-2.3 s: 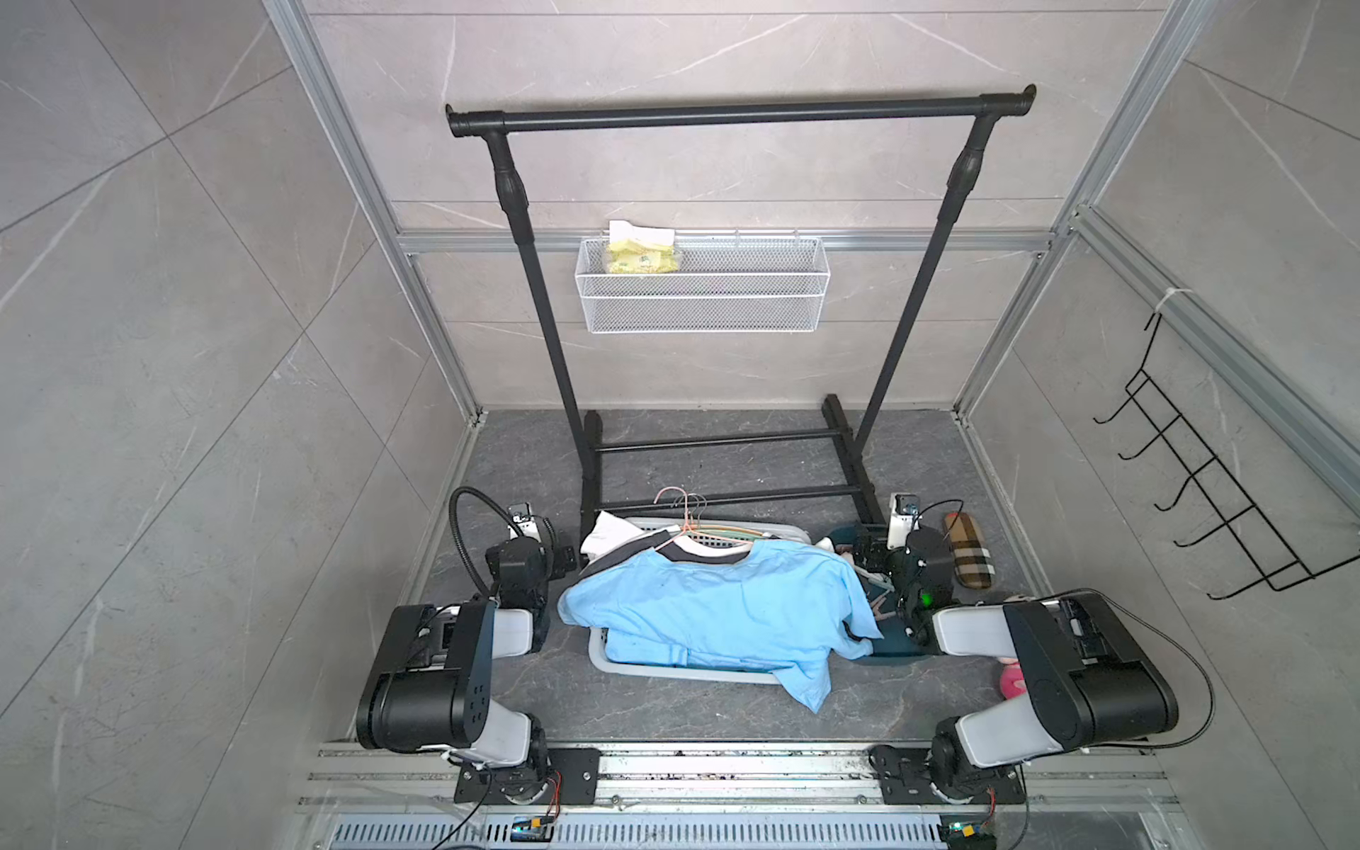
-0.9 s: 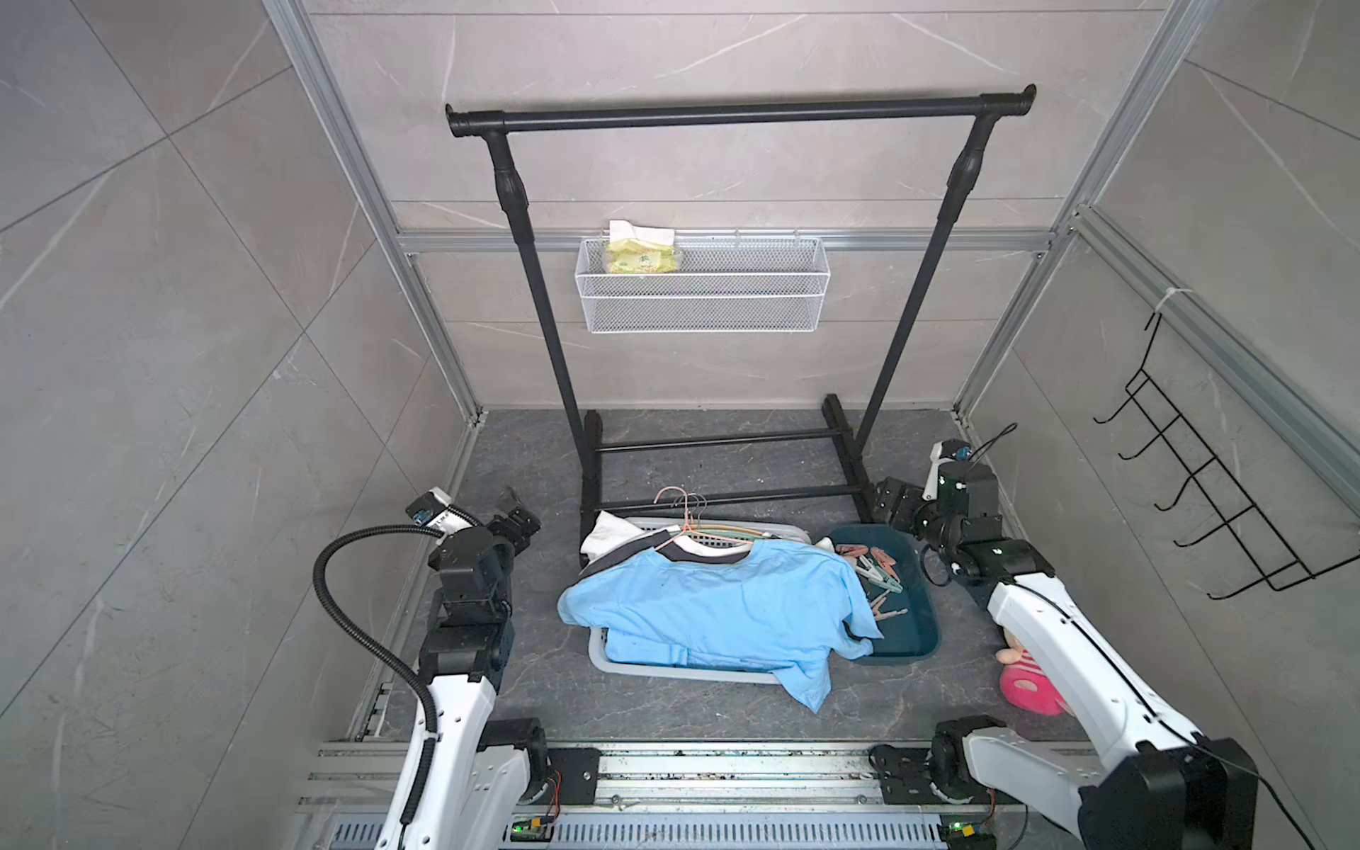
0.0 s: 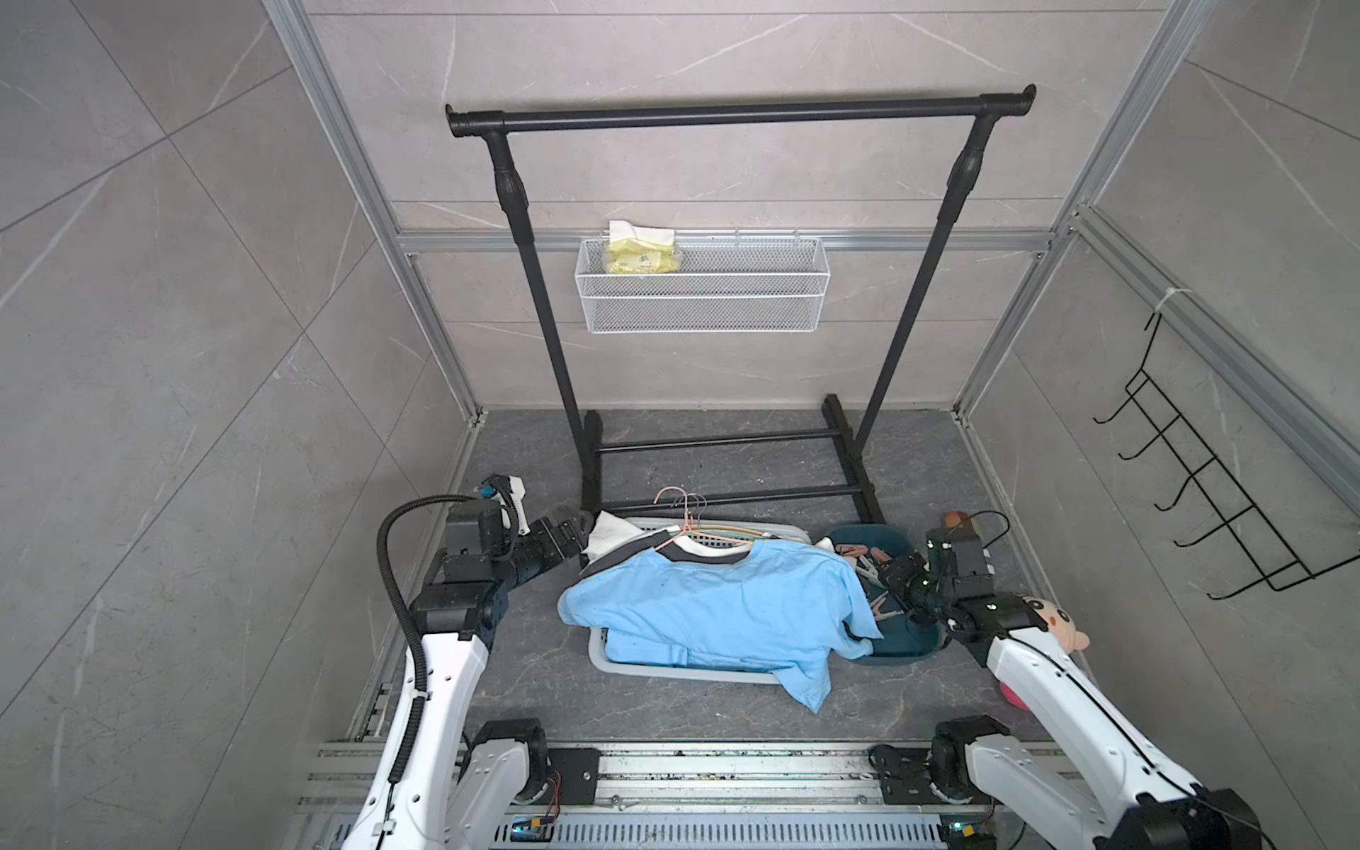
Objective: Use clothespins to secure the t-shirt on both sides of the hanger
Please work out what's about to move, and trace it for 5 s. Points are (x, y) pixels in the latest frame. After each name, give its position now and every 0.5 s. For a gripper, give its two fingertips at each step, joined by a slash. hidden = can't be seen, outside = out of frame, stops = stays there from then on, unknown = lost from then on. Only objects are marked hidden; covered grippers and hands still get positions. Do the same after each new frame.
pink clothespin: (873, 572) (875, 572) (879, 572) (892, 570) (862, 553) (821, 533) (785, 519) (767, 533) (751, 542) (745, 533) (742, 526)
robot's left gripper: (548, 541)/(589, 518) (551, 544)/(591, 521) (551, 544)/(591, 521) (553, 545)/(593, 522) (567, 538)/(602, 520) (658, 516)/(701, 545) (726, 520)/(750, 574) (736, 522)/(749, 556) (742, 539)/(745, 548) (737, 527)/(741, 536) (737, 523)/(742, 532)
robot's right gripper: (879, 567)/(895, 586) (884, 557)/(899, 576) (887, 554)/(899, 569) (901, 551)/(906, 558) (899, 548)/(900, 550) (892, 499)/(894, 500) (774, 522)/(776, 521) (737, 546)/(739, 544) (733, 541)/(745, 533) (757, 522)/(802, 506) (719, 530)/(754, 516)

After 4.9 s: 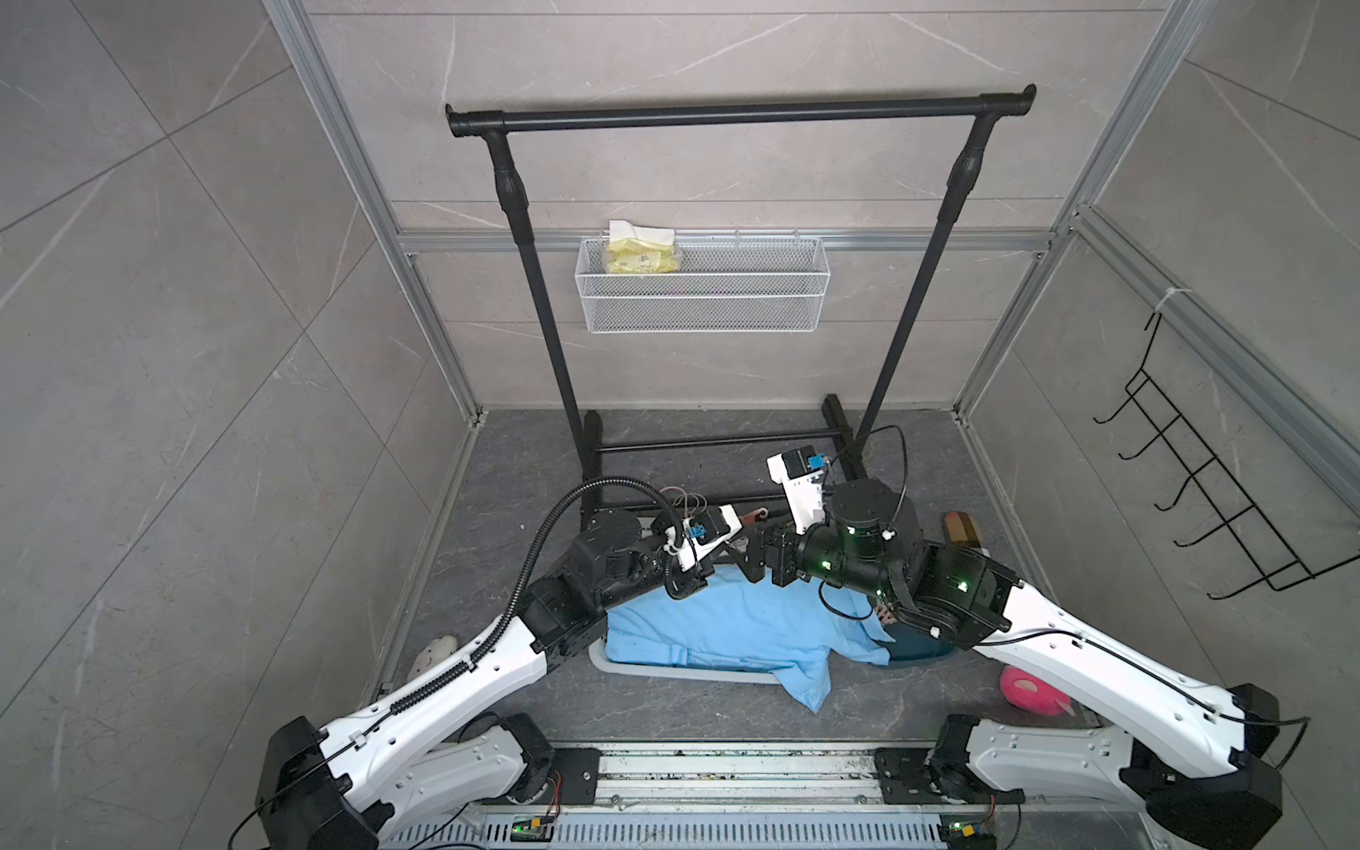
robot's left gripper: (737, 524)/(741, 533) (738, 522)/(743, 531) (737, 519)/(746, 536) (708, 488)/(734, 524) (668, 466)/(699, 480) (668, 479)/(698, 492) (669, 485)/(699, 497) (669, 485)/(699, 497) (669, 485)/(698, 496) (672, 490)/(701, 500) (669, 503)/(691, 506)
robot's right gripper: (716, 535)/(754, 519) (726, 523)/(752, 514) (731, 516)/(745, 512) (776, 480)/(782, 478) (762, 512)/(765, 507) (757, 534)/(757, 528) (754, 543)/(754, 537) stops

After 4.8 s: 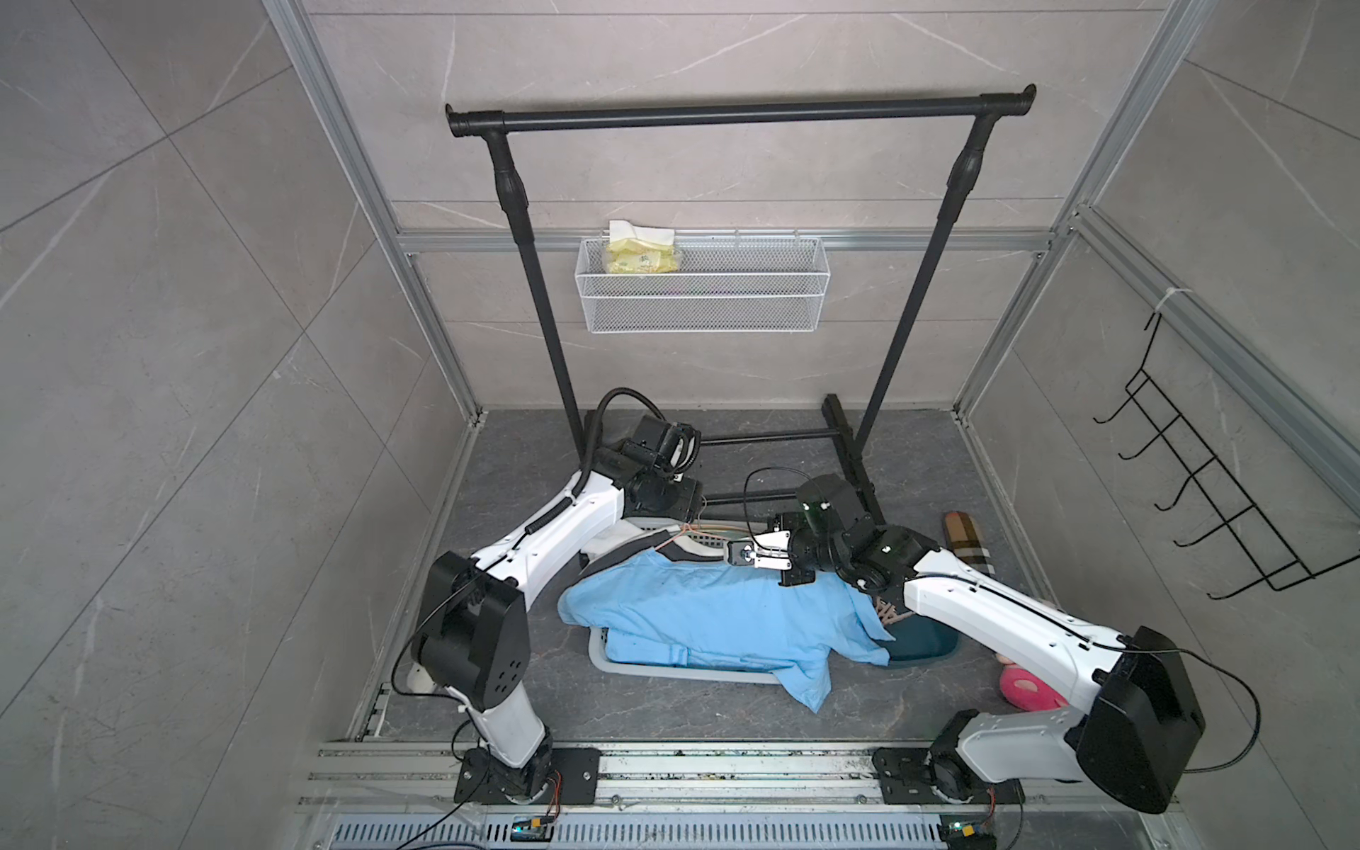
robot's left gripper: (670, 498)/(699, 506) (672, 506)/(690, 507) (682, 511)/(693, 511) (692, 509)/(695, 509) (704, 496)/(706, 496) (708, 487)/(710, 487) (702, 489)/(704, 489) (698, 498)/(701, 497) (695, 501)/(699, 501) (667, 491)/(695, 490) (649, 484)/(680, 487)
robot's right gripper: (751, 548)/(750, 542) (750, 550)/(750, 544) (750, 549)/(750, 544) (752, 551)/(752, 545) (752, 547)/(753, 541) (756, 537)/(757, 527) (754, 534)/(775, 473) (861, 505)/(914, 509) (877, 565)/(908, 588) (867, 583)/(885, 605) (869, 581)/(872, 586)

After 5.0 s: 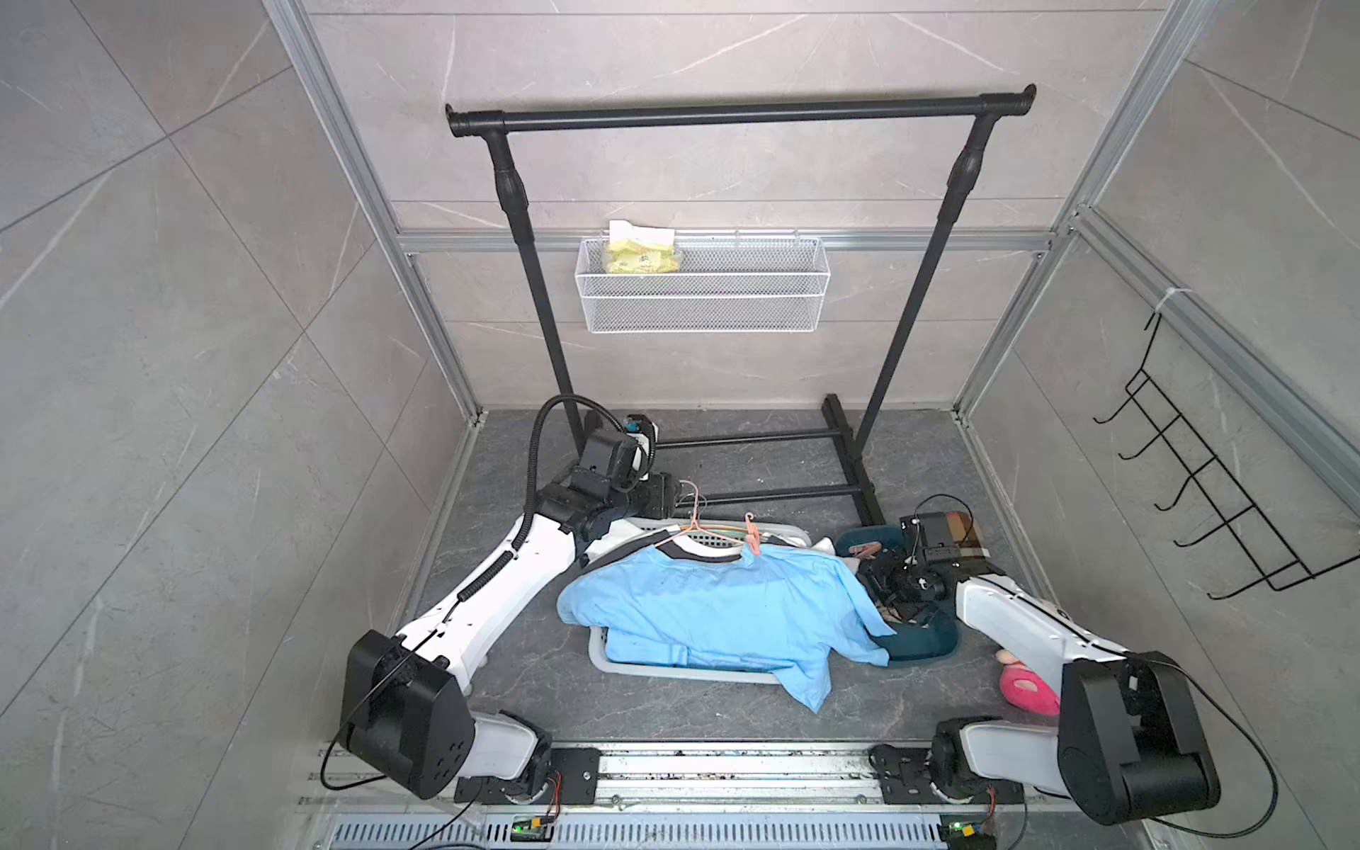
yellow-orange clothespin: hidden hidden (892, 497) (799, 482) (759, 495) (746, 518) (737, 504) (714, 487) stops
robot's left gripper: (649, 485)/(679, 488) (650, 482)/(679, 489) (685, 489)/(709, 514) (694, 497)/(715, 523) (720, 517)/(739, 546) (736, 525)/(747, 541) (729, 520)/(733, 526) (704, 502)/(709, 509) stops
robot's right gripper: (869, 582)/(872, 586) (878, 575)/(879, 576) (886, 519)/(887, 519) (803, 496)/(805, 494) (779, 491)/(779, 488) (764, 515)/(763, 513) (786, 521)/(790, 475) (738, 515)/(773, 496) (705, 506)/(734, 502) (695, 496)/(713, 497) (699, 491)/(708, 491)

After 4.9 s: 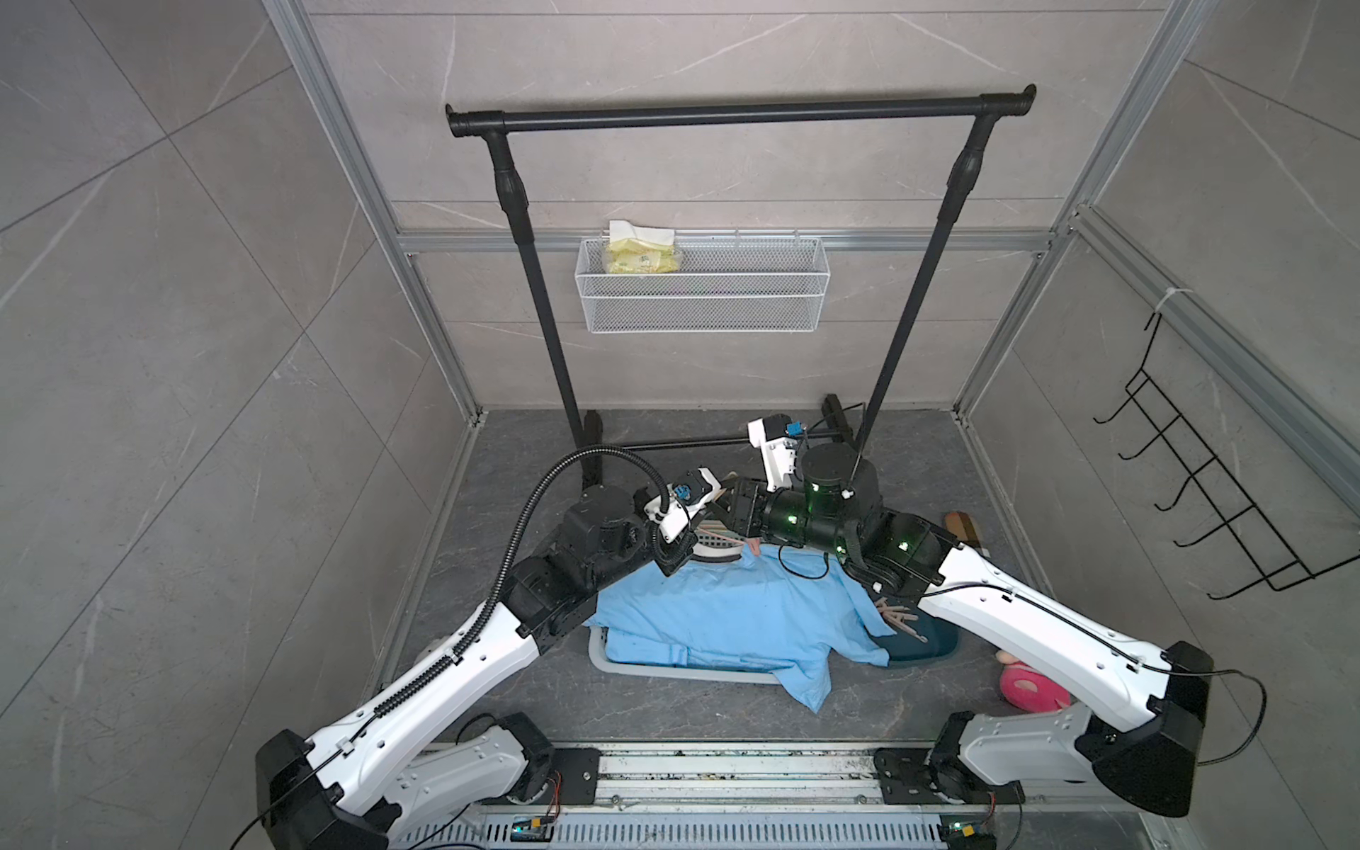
yellow-orange clothespin: (714, 493) (716, 463) hidden hidden hidden hidden hidden hidden (633, 546) stops
robot's left gripper: (708, 502)/(713, 509) (674, 475)/(713, 512) (562, 450)/(605, 443) (554, 455)/(596, 445) (554, 455)/(596, 445) stops
robot's right gripper: (699, 491)/(710, 491) (708, 460)/(718, 457) (646, 523)/(649, 510) (626, 561)/(622, 549) (629, 564)/(624, 552) (629, 558)/(625, 547) (630, 552)/(624, 515) (674, 439)/(694, 423) (684, 484)/(701, 474) stops

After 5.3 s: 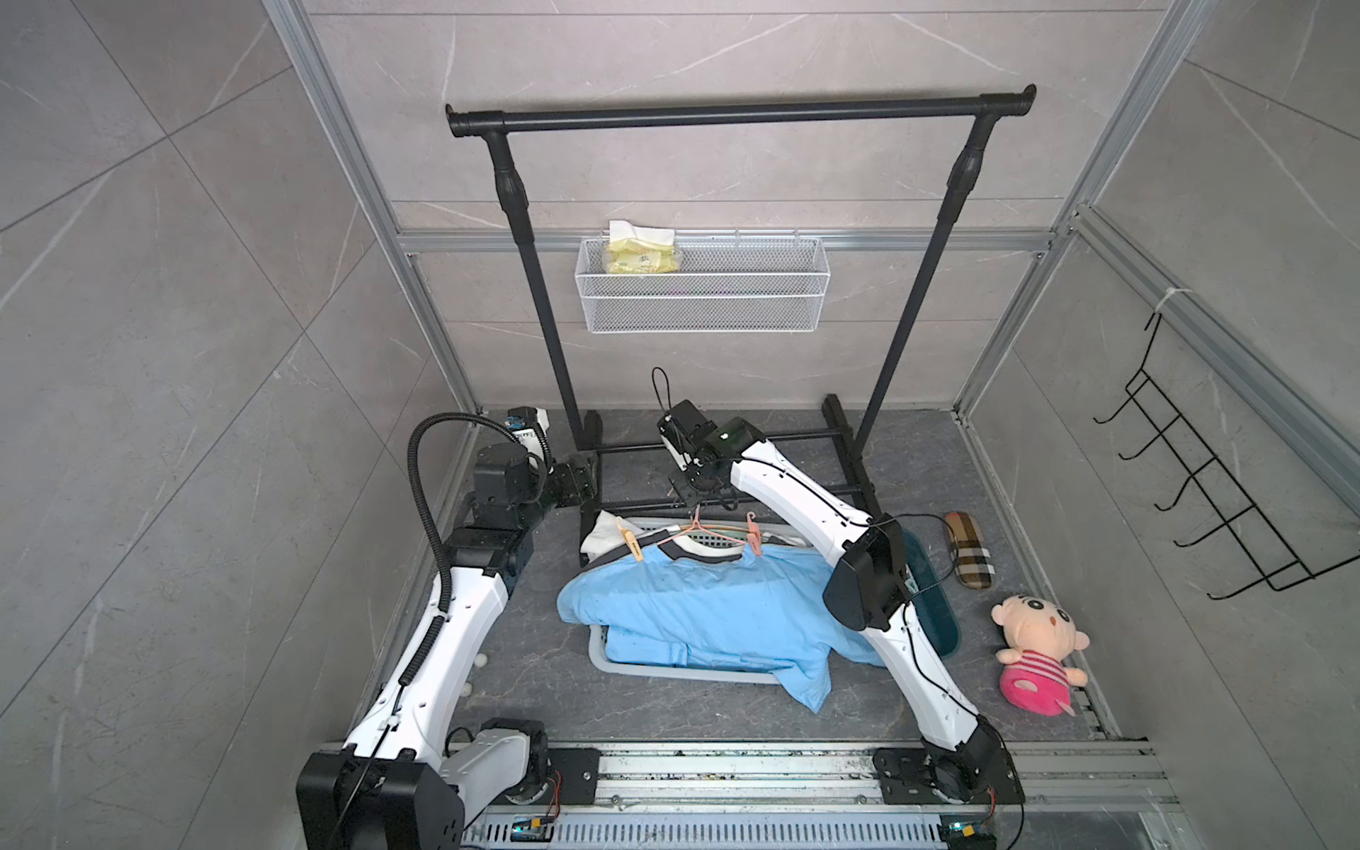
pink clothespin: (752, 533) (757, 544) (757, 556) (755, 568) (764, 555) (776, 538) (781, 548) (784, 549) (783, 544) (790, 541) (803, 540)
robot's left gripper: (557, 462)/(595, 456) (585, 453)/(620, 458) (650, 463)/(680, 485) (654, 452)/(674, 466) (688, 467)/(689, 468) (687, 462)/(688, 463) (687, 467)/(688, 468) (683, 475)/(684, 476) (678, 470)/(679, 471) (670, 462)/(675, 468) (607, 448)/(652, 505)
robot's right gripper: (693, 487)/(700, 482) (696, 458)/(699, 456) (689, 459)/(692, 457) (692, 464)/(694, 462) (699, 469)/(704, 465) (772, 480)/(814, 441) (821, 571)/(860, 515) (802, 564)/(830, 514) (789, 578)/(795, 553) (800, 577)/(800, 574) (825, 565)/(826, 562)

